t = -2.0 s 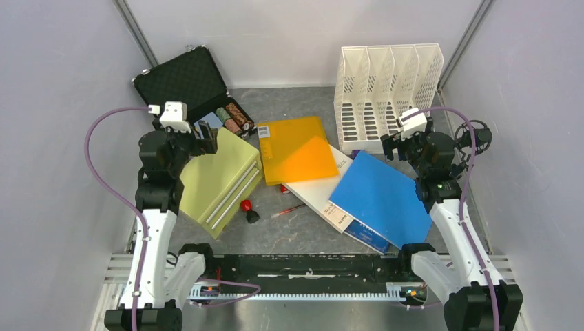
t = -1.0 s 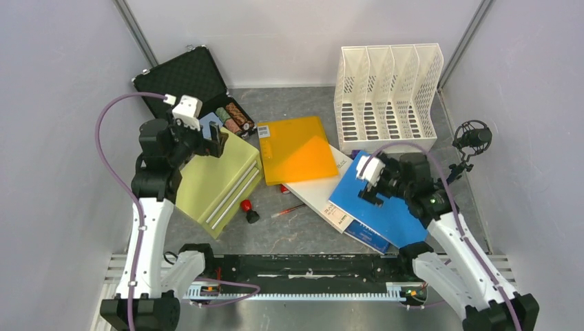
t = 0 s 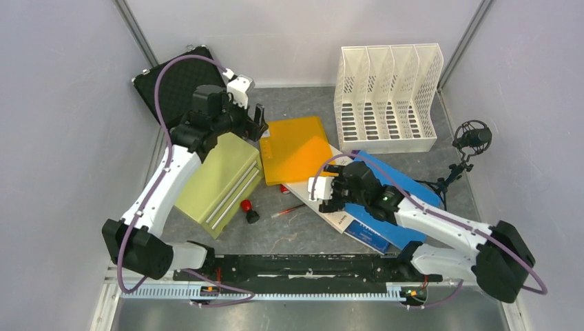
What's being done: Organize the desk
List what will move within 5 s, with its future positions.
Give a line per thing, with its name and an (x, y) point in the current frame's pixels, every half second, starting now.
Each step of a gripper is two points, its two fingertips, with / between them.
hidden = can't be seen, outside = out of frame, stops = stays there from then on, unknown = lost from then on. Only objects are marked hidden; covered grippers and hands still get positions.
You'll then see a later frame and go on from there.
orange folder: (297, 150) (297, 150) (297, 150) (298, 144) (303, 122) (305, 110) (301, 118) (299, 123) (298, 117) (295, 103) (283, 66)
robot's left gripper: (244, 114)/(267, 125) (232, 111)/(257, 122) (230, 112)/(256, 122) (230, 114)/(256, 124) (234, 105)/(260, 112) (231, 90)/(253, 105) (262, 91)/(273, 121) (288, 116)/(289, 136) (295, 128)/(295, 129) (295, 80)/(297, 81) (267, 45)/(269, 45)
robot's right gripper: (325, 198)/(328, 172) (313, 189)/(312, 169) (310, 178)/(310, 165) (311, 166)/(311, 166) (313, 131)/(313, 131) (330, 112)/(330, 112) (330, 121)/(330, 121) (334, 131)/(334, 131) (333, 130)/(333, 130) (336, 90)/(363, 62) (300, 87)/(326, 65)

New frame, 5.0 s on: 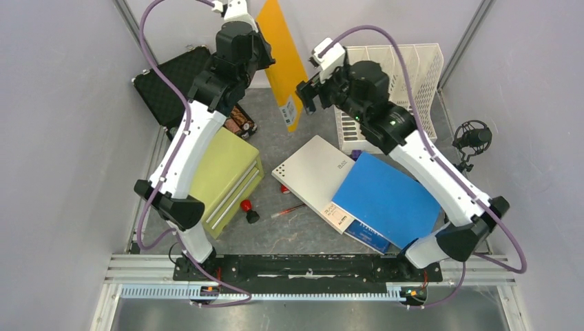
orange folder: (282, 62) (291, 85) (299, 105) (307, 98) (323, 93) (307, 102) (305, 118) (303, 127) (308, 130) stops
robot's left gripper: (267, 46)/(269, 45) (274, 64)/(275, 62) (281, 83)/(283, 82) (270, 86)/(283, 73) (228, 64)/(240, 52) (238, 68)/(252, 85) (265, 97)/(268, 127) (273, 121)/(273, 121) (282, 124)/(282, 124) stops
robot's right gripper: (296, 90)/(321, 68) (279, 119)/(298, 97) (290, 117)/(303, 105) (300, 109)/(303, 107) (327, 100)/(331, 97) (316, 115)/(319, 111) (312, 131)/(314, 126) (314, 133)/(315, 129) (309, 140)/(313, 125) (314, 133)/(318, 119) (312, 136)/(316, 123)

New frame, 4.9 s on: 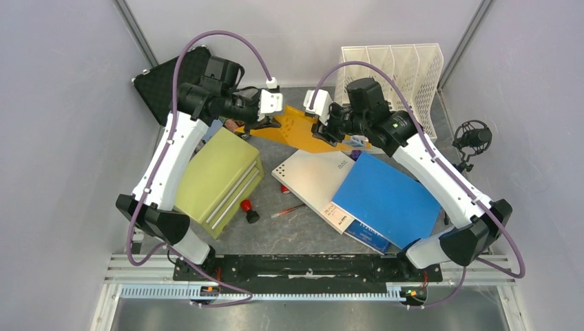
orange folder: (308, 131) (308, 131) (312, 131) (358, 107) (409, 79) (445, 57) (436, 60) (430, 69) (431, 73) (431, 76) (428, 84)
robot's left gripper: (281, 125)/(281, 125) (281, 125)/(281, 125) (282, 117)/(282, 123) (260, 62)/(279, 90) (258, 71)/(280, 94) (261, 78)/(282, 101) (262, 80)/(283, 103) (264, 85)/(284, 107) (265, 86)/(284, 108) stops
robot's right gripper: (312, 135)/(316, 121) (313, 136)/(317, 123) (315, 133)/(316, 130) (354, 106)/(357, 103) (435, 65)/(440, 65) (440, 74)/(444, 73) (434, 74)/(439, 74) (427, 85)/(431, 85) (426, 92)/(429, 92) (427, 93)/(431, 92) (419, 105)/(423, 105)

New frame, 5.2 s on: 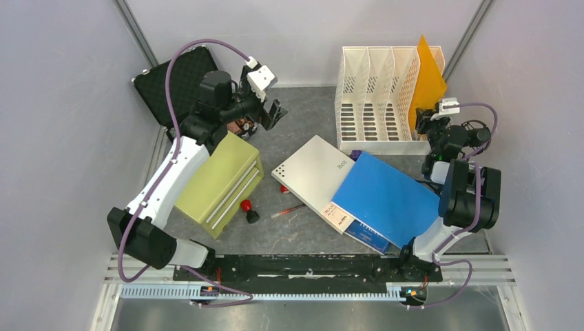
blue folder: (386, 200) (386, 200) (386, 200) (386, 200) (387, 200) (387, 200) (391, 194) (390, 185) (379, 181) (372, 180) (371, 182)
black microphone on tripod: (460, 163) (460, 163) (460, 163) (460, 163) (460, 163) (460, 163) (463, 160) (469, 157) (475, 155) stops
light grey notebook: (328, 184) (328, 184) (328, 184) (328, 184) (328, 184) (328, 184) (327, 184) (325, 184) (316, 186) (309, 189) (306, 197)
small purple block: (356, 155) (356, 155) (356, 155) (356, 155) (356, 155) (356, 155) (355, 155) (353, 154) (338, 151) (330, 149) (330, 149)
robot's left gripper: (269, 88)/(287, 110) (270, 92)/(287, 114) (266, 94)/(286, 114) (265, 104)/(285, 121) (262, 114)/(281, 130) (264, 117)/(283, 132) (268, 119)/(286, 134) (273, 118)/(289, 134) (283, 124)/(297, 141) stops
robot's right gripper: (417, 108)/(423, 107) (415, 107)/(436, 105) (424, 99)/(452, 93) (372, 160)/(387, 137) (352, 214)/(352, 188) (359, 229)/(355, 204) (364, 214)/(365, 201) (362, 199)/(362, 199) (354, 194)/(354, 194) (360, 212)/(363, 190) (366, 213)/(370, 192)

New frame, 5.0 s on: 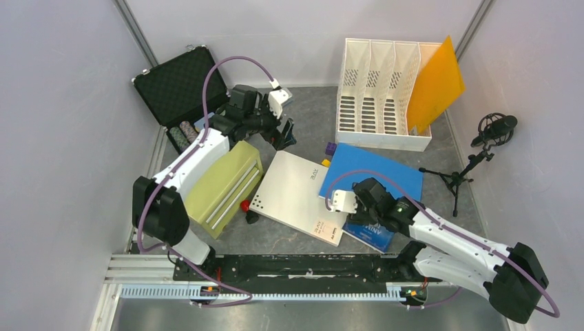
blue folder: (371, 182) (367, 177) (362, 172) (358, 168) (357, 166) (356, 165) (354, 155) (351, 144) (351, 139) (350, 134) (366, 113)
small purple block: (330, 149) hidden hidden hidden hidden (304, 146) stops
robot's left gripper: (282, 124)/(296, 141) (292, 139)/(303, 157) (298, 159)/(304, 181) (313, 157)/(313, 183) (320, 161)/(317, 180) (325, 172)/(325, 172) (331, 156)/(331, 156) (327, 132)/(327, 132) (316, 127)/(316, 127) (312, 127)/(312, 127) (298, 87)/(306, 120)
robot's right gripper: (366, 213)/(370, 192) (373, 210)/(373, 202) (373, 200)/(373, 200) (360, 184)/(360, 184) (360, 185)/(360, 185) (365, 183)/(365, 183) (367, 179)/(375, 154) (369, 147)/(385, 118) (359, 140)/(369, 115) (357, 135)/(358, 133) (370, 135)/(372, 132)

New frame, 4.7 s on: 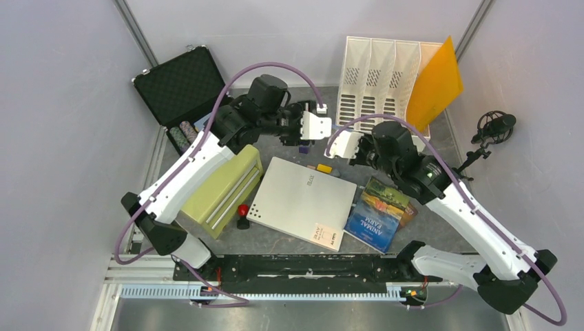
blue folder: (350, 133) (381, 94) (443, 50) (463, 52) (457, 56) (449, 61) (441, 67) (436, 72) stops
robot's left gripper: (312, 116)/(312, 136) (272, 69)/(290, 98) (276, 87)/(294, 112) (280, 93)/(298, 117) (282, 96)/(299, 120) (285, 101)/(300, 125) (287, 105)/(303, 128) (288, 108)/(304, 129) (290, 111)/(305, 132) stops
robot's right gripper: (360, 140)/(361, 137) (393, 111)/(396, 108) (448, 59)/(452, 59) (463, 66)/(467, 67) (453, 64)/(457, 64) (433, 97)/(436, 98) (431, 98)/(434, 98) stops

